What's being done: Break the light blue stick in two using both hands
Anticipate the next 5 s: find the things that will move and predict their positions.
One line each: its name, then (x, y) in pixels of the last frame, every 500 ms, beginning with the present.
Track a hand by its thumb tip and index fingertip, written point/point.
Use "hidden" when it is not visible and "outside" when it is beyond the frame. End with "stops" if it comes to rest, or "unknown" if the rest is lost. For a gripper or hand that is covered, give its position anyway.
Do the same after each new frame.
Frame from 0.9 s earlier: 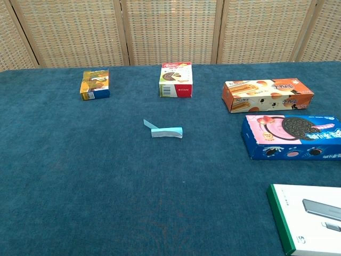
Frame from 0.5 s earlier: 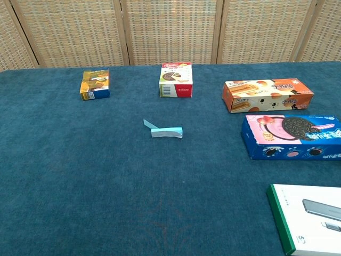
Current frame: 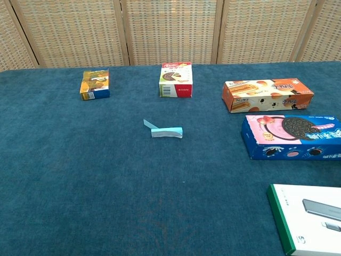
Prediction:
light blue paper stick: (167, 132) (167, 132) (167, 132) (167, 132) (167, 132) (167, 132) (166, 131) (164, 127) (165, 120) (167, 117) (167, 118)
thin light blue paper strip: (151, 125) (151, 125) (151, 125) (151, 125) (151, 125) (151, 125) (151, 125) (147, 121) (146, 115) stops
left robot hand: outside outside outside outside outside outside outside outside (16, 107)/(36, 46) (89, 118)/(109, 90) (119, 109)/(129, 95)
right robot hand: outside (263, 99)/(245, 66) (192, 118)/(183, 97) (162, 127)/(158, 113) (166, 132)/(160, 121) (170, 134)/(165, 124) (172, 135)/(170, 126) (171, 129)/(169, 121) (173, 121)/(171, 114) (175, 117)/(173, 111) (175, 118)/(173, 112)

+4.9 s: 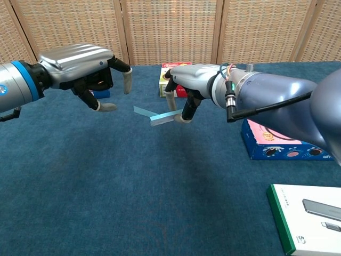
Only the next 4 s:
light blue paper stick: (167, 117) (167, 120) (166, 120) (167, 120) (175, 118) (184, 130) (188, 138) stops
thin light blue paper strip: (146, 112) (146, 114) (145, 115) (145, 116) (126, 114) (97, 128) (90, 141) stops
left robot hand: (116, 108)/(127, 93) (130, 114)/(137, 103) (140, 117)/(142, 110) (146, 119)/(145, 116) (127, 117)/(126, 113) (88, 119)/(95, 104) (42, 110)/(62, 67) outside outside
right robot hand: (175, 118)/(173, 111) (175, 120)/(173, 113) (173, 120)/(172, 114) (174, 120)/(173, 114) (183, 119)/(181, 112) (190, 124)/(182, 107) (195, 117)/(178, 75) (268, 98)/(248, 38) outside

